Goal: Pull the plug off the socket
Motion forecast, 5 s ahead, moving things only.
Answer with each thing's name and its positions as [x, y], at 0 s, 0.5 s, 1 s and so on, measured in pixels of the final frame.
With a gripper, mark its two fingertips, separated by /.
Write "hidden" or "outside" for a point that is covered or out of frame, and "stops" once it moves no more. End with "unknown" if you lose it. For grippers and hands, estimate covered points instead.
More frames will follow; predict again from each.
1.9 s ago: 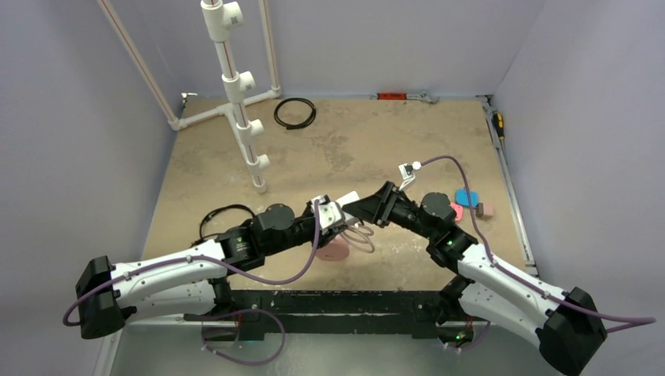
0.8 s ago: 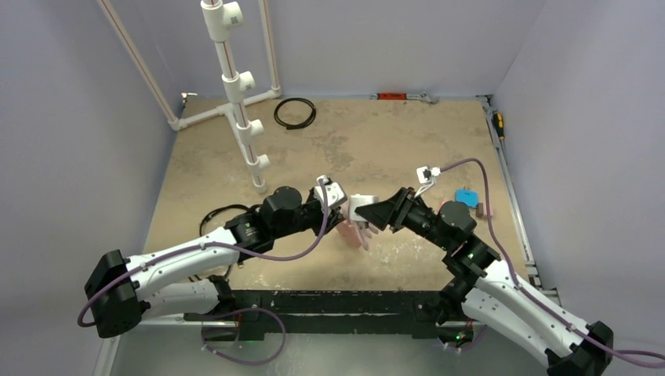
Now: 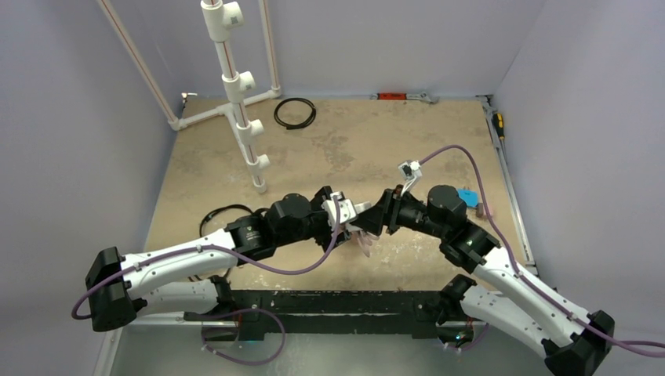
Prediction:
white cube socket adapter: [359, 213] [361, 210] [372, 205] [367, 208] [362, 210] [360, 211] [365, 207] [366, 205] [365, 204] [368, 203] [371, 201]
robot's left gripper: [340, 206]/[351, 233] [349, 218]/[353, 230] [346, 214]/[347, 217] [340, 209]/[350, 229] [345, 212]/[354, 235] [355, 221]/[359, 231] [348, 216]/[350, 220] [335, 205]/[347, 230] [333, 204]/[351, 214] [335, 205]/[353, 211] [340, 203]/[357, 209]
robot's right gripper: [351, 218]/[360, 214] [350, 214]/[359, 210] [366, 205]/[375, 203] [363, 208]/[372, 206] [357, 211]/[360, 209] [357, 210]/[359, 208] [367, 205]/[371, 204] [361, 204]/[367, 203] [362, 201]/[369, 200] stops

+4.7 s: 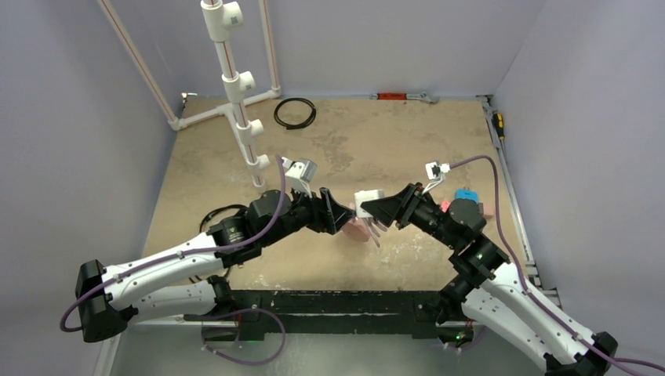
white cube socket adapter: [369, 203] [372, 200] [376, 198] [381, 197] [386, 200] [386, 203] [383, 205] [382, 204] [381, 202] [370, 206] [358, 215]
robot's left gripper: [336, 205]/[355, 211] [343, 203]/[358, 208] [347, 201]/[361, 204] [351, 196]/[365, 199] [356, 199]/[370, 202] [354, 203]/[369, 207] [353, 203]/[368, 207] [347, 204]/[364, 209] [301, 213]/[322, 216] [311, 194]/[331, 205] [330, 195]/[346, 219]
robot's right gripper: [363, 202]/[371, 200] [365, 200]/[373, 199] [367, 198]/[376, 198] [371, 196]/[383, 197] [377, 200]/[389, 201] [377, 206]/[390, 207] [377, 206]/[390, 207] [377, 208]/[389, 210] [381, 203]/[392, 204] [360, 204]/[369, 204] [347, 217]/[352, 209]

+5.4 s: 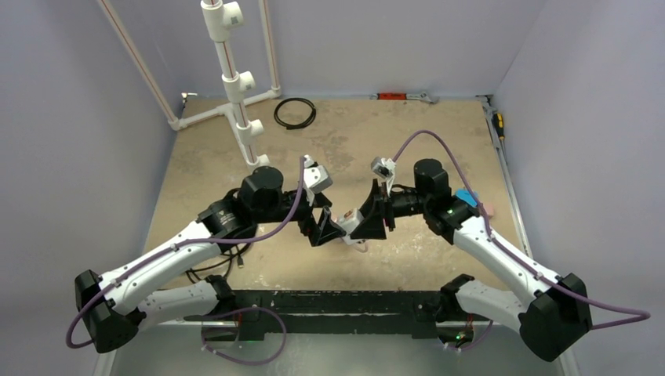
white cube socket adapter: [350, 222] [347, 224] [344, 222] [332, 208] [318, 192] [309, 184] [303, 181] [303, 181] [304, 182] [308, 187] [310, 191]
pink round power strip with cord and plug: [346, 227] [344, 228] [341, 228] [322, 219] [301, 209] [291, 207] [288, 209] [286, 210] [288, 213] [294, 221] [296, 226]
robot's left gripper: [334, 205]/[346, 232] [345, 227]/[350, 246] [345, 230]/[348, 246] [336, 221]/[343, 232] [314, 196]/[328, 199] [304, 190]/[317, 188] [300, 187]/[313, 184] [301, 188]/[313, 185] [301, 188]/[313, 185] [306, 191]/[319, 190] [303, 194]/[315, 192]
robot's right gripper: [351, 234]/[351, 221] [346, 241]/[343, 226] [344, 237]/[343, 222] [351, 194]/[362, 179] [351, 204]/[365, 194] [305, 212]/[319, 207] [301, 198]/[319, 195] [299, 198]/[313, 194] [302, 195]/[311, 192] [308, 206]/[318, 201] [303, 210]/[315, 207]

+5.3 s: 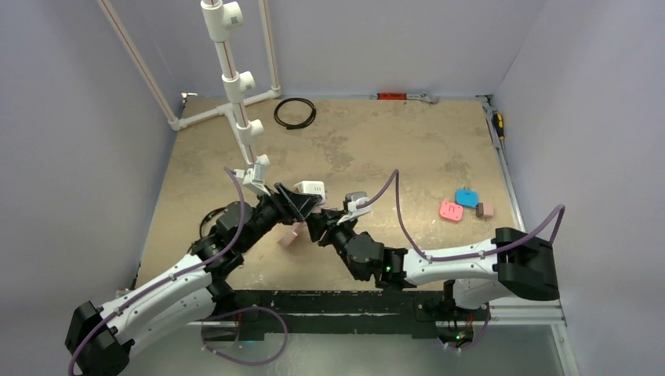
white cube socket adapter: [311, 193] [277, 169] [282, 174] [285, 176] [285, 179] [286, 182] [277, 175] [281, 173] [303, 190] [308, 209] [304, 216]
pink round power strip with cord and plug: [296, 228] [269, 218] [271, 220] [273, 221] [272, 226] [272, 231] [273, 242] [319, 229] [362, 211] [379, 202] [396, 197]
robot's left gripper: [304, 193]/[316, 191] [271, 174]/[285, 167] [279, 180]/[291, 172] [281, 181]/[291, 173] [275, 182]/[286, 173] [283, 188]/[295, 181] [262, 175]/[274, 166] [271, 174]/[284, 166] [303, 194]/[318, 190] [300, 216]/[314, 213] [296, 220]/[311, 217]
robot's right gripper: [306, 213]/[316, 210] [311, 226]/[311, 226] [294, 203]/[310, 194] [283, 192]/[300, 184] [282, 188]/[289, 185] [289, 202]/[298, 200] [299, 235]/[309, 232] [334, 198]/[344, 197] [398, 178]/[408, 180] [406, 171]/[415, 175] [445, 174]/[454, 180]

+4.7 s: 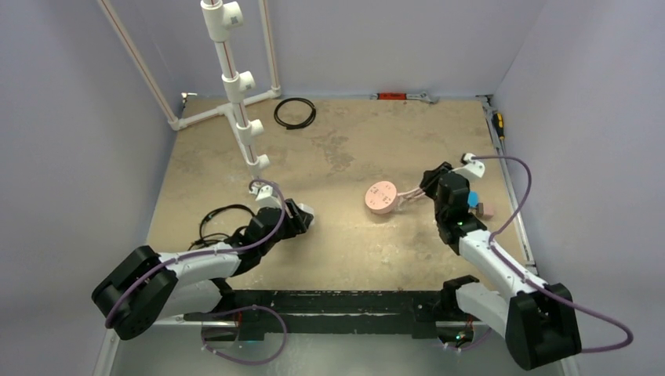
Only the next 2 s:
white cube socket adapter: [304, 215] [304, 217] [293, 219] [286, 220] [286, 220]
pink round power strip with cord and plug: [388, 196] [403, 198] [410, 205] [415, 209] [415, 209]
robot's left gripper: [296, 218]/[311, 215] [294, 221]/[313, 217] [274, 204]/[302, 199] [223, 163]/[261, 157] [207, 171]/[247, 166]
robot's right gripper: [428, 172]/[437, 177] [439, 174]/[457, 187] [440, 164]/[467, 181] [447, 161]/[479, 171] [444, 162]/[476, 169]

